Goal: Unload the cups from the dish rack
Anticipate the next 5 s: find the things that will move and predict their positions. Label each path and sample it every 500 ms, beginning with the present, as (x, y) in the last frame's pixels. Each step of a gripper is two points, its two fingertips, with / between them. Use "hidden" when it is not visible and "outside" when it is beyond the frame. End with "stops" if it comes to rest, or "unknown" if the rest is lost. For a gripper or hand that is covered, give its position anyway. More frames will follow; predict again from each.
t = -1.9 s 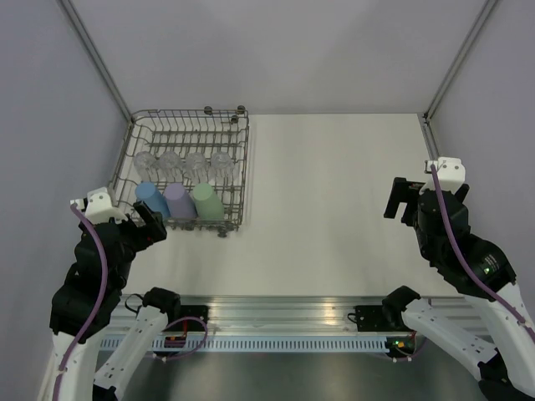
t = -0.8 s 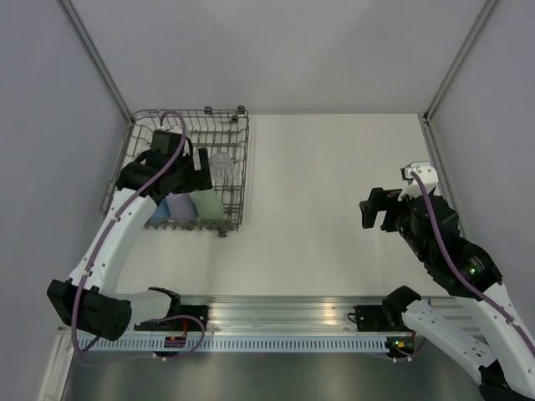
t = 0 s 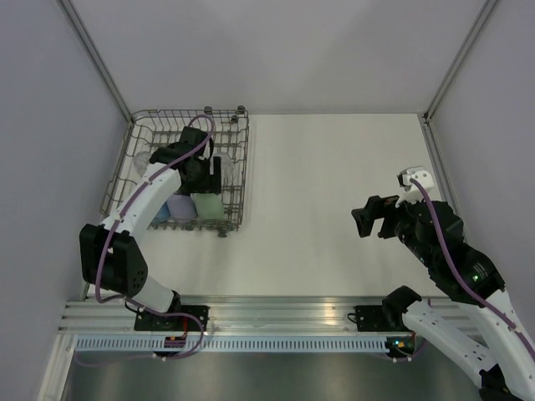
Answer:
green plastic cup: (208, 202) (209, 203) (213, 185) (231, 166) (260, 171) (273, 180) (277, 180) (288, 153) (299, 140) (305, 152) (307, 164)
robot's left gripper: (191, 194)/(217, 193) (197, 195)/(216, 195) (196, 186)/(216, 185) (208, 161)/(226, 161) (238, 170)/(244, 172) (250, 174)/(251, 175) (254, 178)/(255, 180) (202, 155)/(226, 149) (153, 176)/(187, 169) (149, 190)/(184, 184) (150, 193)/(184, 188)
robot's right gripper: (353, 210)/(384, 204) (350, 213)/(380, 205) (351, 209)/(381, 202) (317, 208)/(337, 199) (301, 201)/(307, 190) (300, 198)/(300, 185) (296, 189)/(296, 189) (298, 160)/(298, 160) (296, 139)/(296, 139) (295, 152)/(295, 152) (300, 164)/(300, 164)

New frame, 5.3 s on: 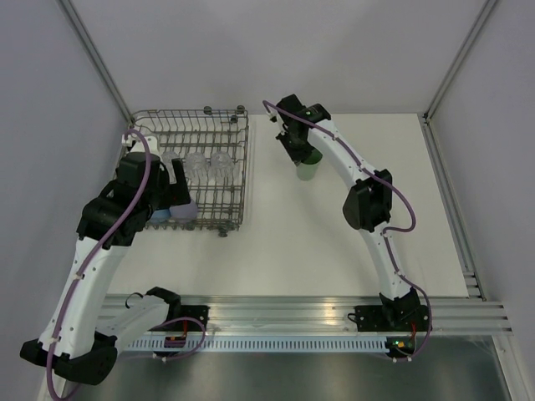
purple plastic cup: (180, 202) (180, 202) (180, 202) (180, 202) (181, 203) (184, 200) (207, 179) (249, 174) (262, 176) (271, 176) (315, 161)
robot's left gripper: (150, 194)/(185, 188) (154, 196)/(188, 191) (160, 186)/(192, 181) (159, 191)/(188, 184) (166, 197)/(189, 191) (169, 196)/(189, 191) (180, 177)/(199, 171) (226, 173)/(235, 167) (247, 178)/(250, 171) (248, 177)/(252, 169) (210, 174)/(230, 167)
robot's right gripper: (298, 164)/(301, 163) (291, 154)/(311, 144) (323, 139)/(356, 129) (340, 166)/(371, 157) (337, 175)/(367, 164) (334, 176)/(363, 164) (305, 190)/(328, 180) (287, 186)/(296, 179) (285, 183)/(286, 179) (284, 183)/(284, 183) (313, 154)/(313, 154)

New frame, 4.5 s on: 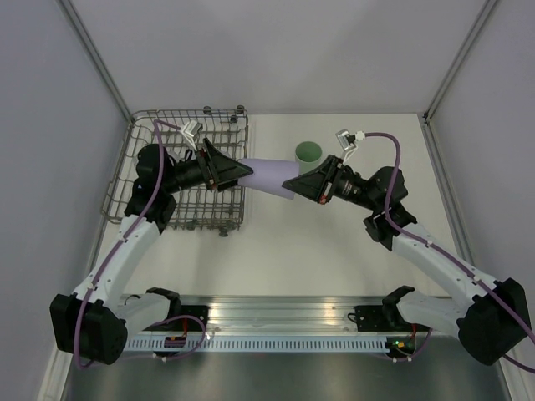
purple plastic cup: (269, 177) (313, 161) (347, 151) (347, 157) (347, 162) stops
robot's left gripper: (249, 177)/(252, 170) (213, 174)/(233, 167) (181, 192)/(209, 186) (172, 203)/(202, 199) (172, 205)/(202, 201) (169, 205)/(199, 200) (165, 205)/(196, 199) (141, 200)/(172, 188) (129, 197)/(158, 182) (133, 194)/(158, 178) (141, 198)/(158, 188)
robot's right gripper: (284, 183)/(284, 183) (310, 156)/(310, 156) (343, 151)/(343, 151) (341, 154)/(341, 154) (337, 163)/(337, 163) (336, 164)/(338, 163) (333, 160)/(344, 156) (345, 146)/(376, 140) (356, 157)/(386, 158) (336, 176)/(359, 174) (331, 182)/(353, 176)

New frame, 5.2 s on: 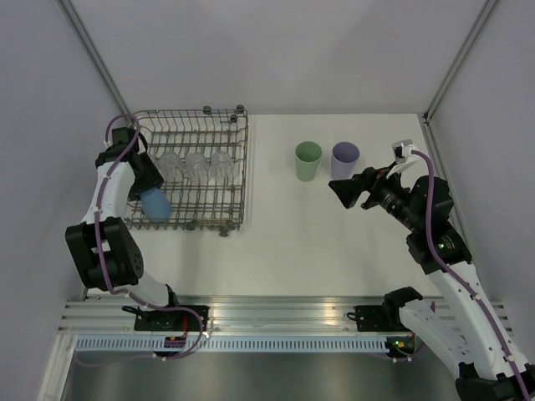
blue plastic cup: (155, 203) (155, 192) (200, 168) (251, 171) (270, 175) (278, 180) (281, 175) (326, 147) (377, 146) (390, 156) (383, 164)
robot's left gripper: (140, 198)/(158, 187) (140, 190)/(158, 178) (175, 169)/(191, 160) (230, 167)/(237, 162) (250, 172)/(253, 167) (257, 175)/(260, 170) (255, 176)/(261, 169) (215, 171)/(238, 166) (185, 193)/(215, 189) (181, 205)/(210, 202) (182, 204)/(212, 202)
robot's right gripper: (331, 181)/(353, 176) (328, 180)/(350, 175) (306, 185)/(320, 180) (290, 192)/(295, 187) (296, 189)/(295, 184) (295, 191)/(295, 190) (294, 187)/(294, 187) (326, 154)/(326, 154) (373, 141)/(373, 141) (381, 151)/(381, 151) (373, 160)/(373, 160)

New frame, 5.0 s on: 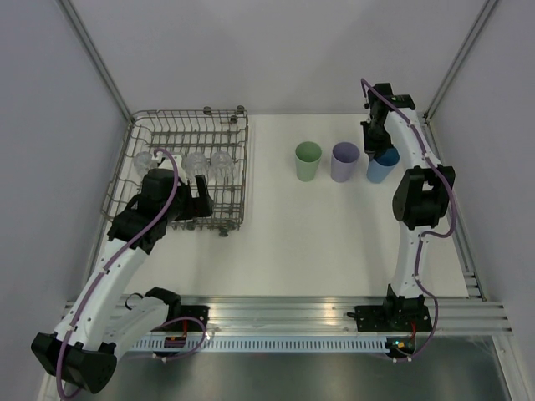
clear tumbler: (222, 166) (222, 166) (222, 166) (222, 166) (222, 166) (222, 166) (222, 166) (222, 166) (222, 166) (224, 158) (237, 140)
robot's left gripper: (182, 204)/(212, 202) (182, 204)/(212, 202) (182, 204)/(212, 202) (182, 198)/(212, 195) (199, 164)/(228, 158) (209, 160)/(236, 157) (212, 167)/(237, 165) (211, 166)/(234, 163) (214, 165)/(233, 163) (213, 157)/(233, 154) (219, 136)/(239, 132)
robot's right gripper: (373, 160)/(373, 160) (371, 160)/(374, 160) (363, 155)/(390, 153) (375, 138)/(408, 139) (355, 156)/(375, 161) (340, 180)/(353, 182) (340, 182)/(352, 183) (339, 183)/(351, 183) (339, 184)/(351, 184) (341, 178)/(358, 175) (332, 182)/(344, 176)

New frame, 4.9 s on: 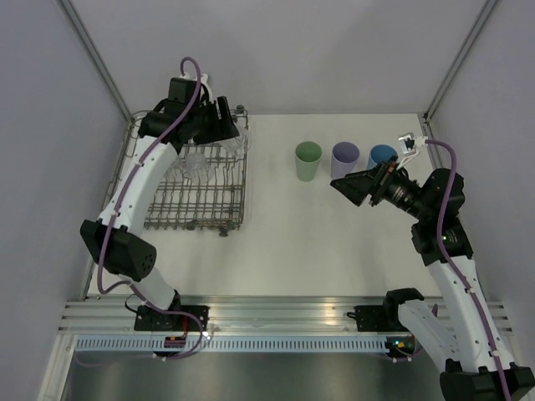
clear tumbler: (233, 140) (264, 144) (273, 155) (278, 161) (282, 168) (278, 184) (282, 196) (284, 206) stops
robot's left gripper: (218, 137)/(238, 133) (246, 147)/(257, 142) (258, 159)/(263, 155) (261, 164)/(265, 161) (231, 163)/(250, 158) (168, 172)/(201, 167) (152, 182)/(187, 177) (153, 185)/(188, 181) (153, 186)/(188, 182) (160, 184)/(193, 180) (175, 165)/(205, 156)
robot's right gripper: (333, 181)/(345, 176) (310, 179)/(314, 171) (290, 173)/(290, 165) (286, 168)/(286, 168) (287, 174)/(287, 174) (274, 191)/(274, 191) (277, 205)/(277, 205) (276, 211)/(276, 211) (274, 214)/(277, 212) (268, 208)/(277, 199) (286, 201)/(312, 181)

